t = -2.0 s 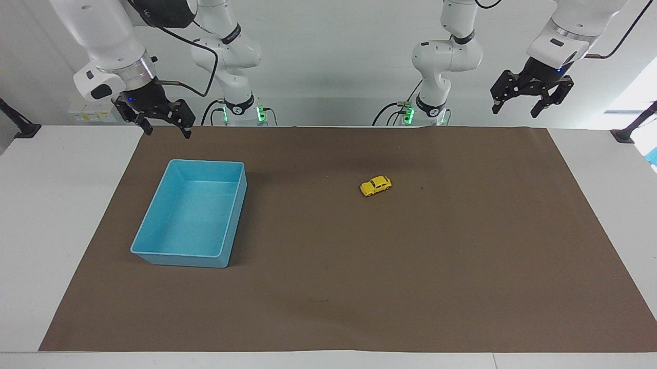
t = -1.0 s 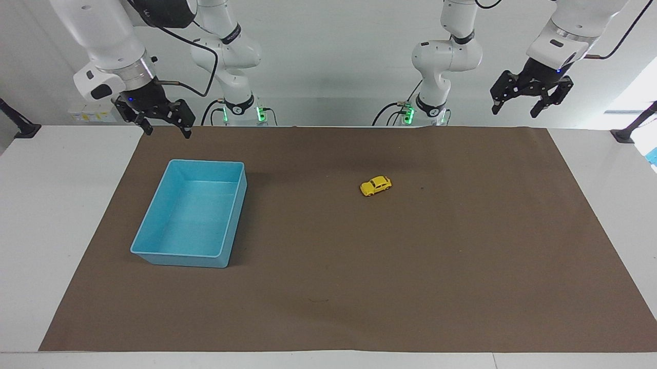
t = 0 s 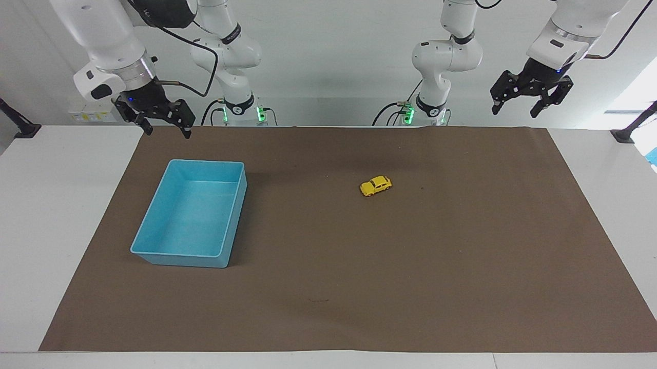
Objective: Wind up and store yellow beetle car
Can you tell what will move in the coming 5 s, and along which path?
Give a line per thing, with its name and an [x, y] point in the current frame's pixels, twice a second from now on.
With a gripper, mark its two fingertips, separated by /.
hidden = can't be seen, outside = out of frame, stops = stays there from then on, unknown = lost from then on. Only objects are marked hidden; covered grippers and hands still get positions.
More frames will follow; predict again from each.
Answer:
robot's left gripper: [498, 111]/[533, 114] [496, 113]/[531, 113] [496, 117]/[526, 111] [496, 120]/[520, 108] [491, 127]/[500, 105] [473, 145]/[465, 118] [458, 159]/[441, 134] [425, 169]/[408, 147] [388, 180]/[376, 159] [381, 189]/[370, 169] [384, 191]/[370, 172]

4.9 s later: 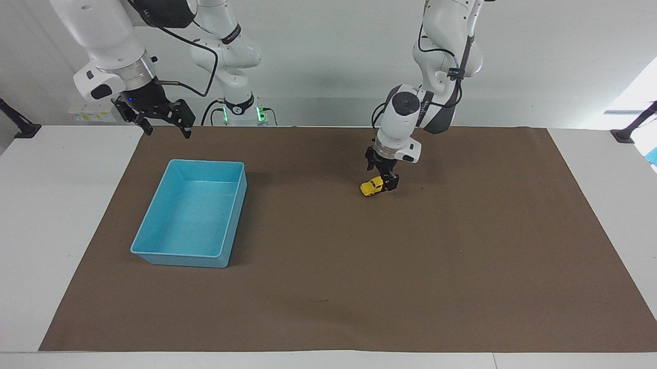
yellow toy beetle car: [376, 186] [375, 186] [376, 185] [381, 183] [391, 180] [394, 179] [396, 178] [387, 182] [345, 199] [286, 223] [253, 238]
robot's left gripper: [384, 191]/[370, 172] [381, 189]/[372, 177] [379, 188]/[373, 180] [384, 186]/[378, 178] [396, 183]/[390, 175] [399, 181]/[393, 174] [401, 180]/[396, 173] [409, 185]/[398, 170] [420, 189]/[404, 168] [437, 187]/[418, 166] [441, 183]/[428, 160]

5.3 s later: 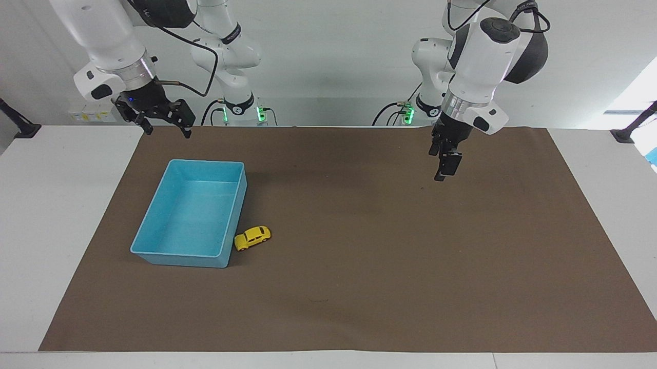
robot's left gripper: [440, 179]/[434, 156] [454, 169]/[460, 149] [474, 158]/[500, 149] [483, 146]/[518, 146] [482, 131]/[518, 134] [498, 131]/[534, 134] [508, 124]/[545, 128] [505, 128]/[542, 129] stops
robot's right gripper: [151, 131]/[187, 135] [155, 136]/[191, 138] [184, 155]/[218, 161] [212, 171]/[240, 184] [229, 188]/[249, 206] [245, 193]/[254, 217] [261, 206]/[268, 230] [258, 215]/[262, 239] [254, 218]/[258, 241] [251, 220]/[254, 241] [253, 227]/[255, 238]

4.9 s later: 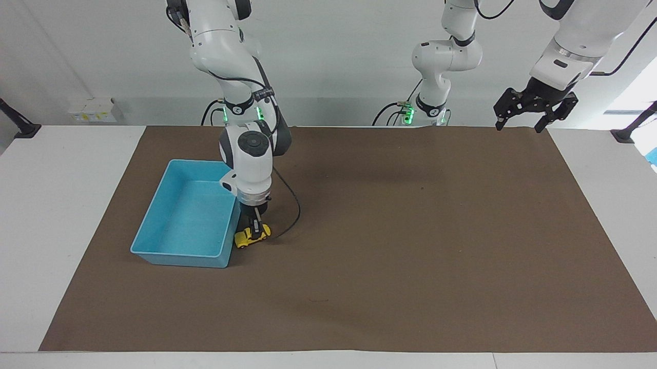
yellow toy beetle car: [253, 236] [264, 230] [273, 219] [264, 203] [241, 195] [203, 200] [187, 204] [191, 210] [196, 212] [200, 213] [203, 214]
robot's right gripper: [252, 227]/[254, 238] [264, 222]/[267, 232] [272, 210]/[275, 220] [264, 190]/[270, 200] [238, 184]/[247, 192] [197, 190]/[209, 197] [181, 193]/[195, 197] [184, 203]/[197, 206] [190, 206]/[202, 208] [194, 205]/[206, 207] [196, 208]/[208, 209]

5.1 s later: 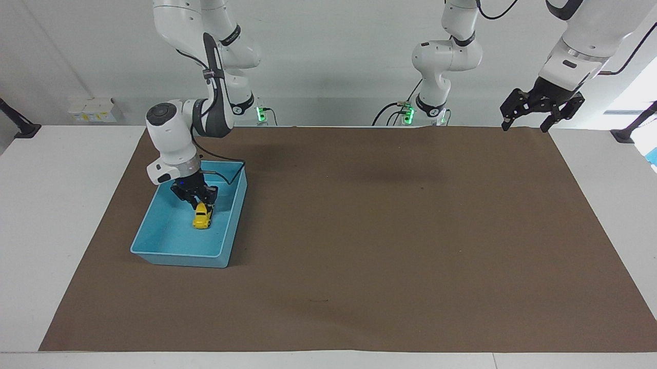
robot's right gripper: [196, 208]/[209, 210] [197, 208]/[210, 210] [195, 205]/[223, 207] [178, 201]/[208, 201] [164, 185]/[197, 186] [160, 160]/[194, 163] [152, 144]/[187, 147] stops

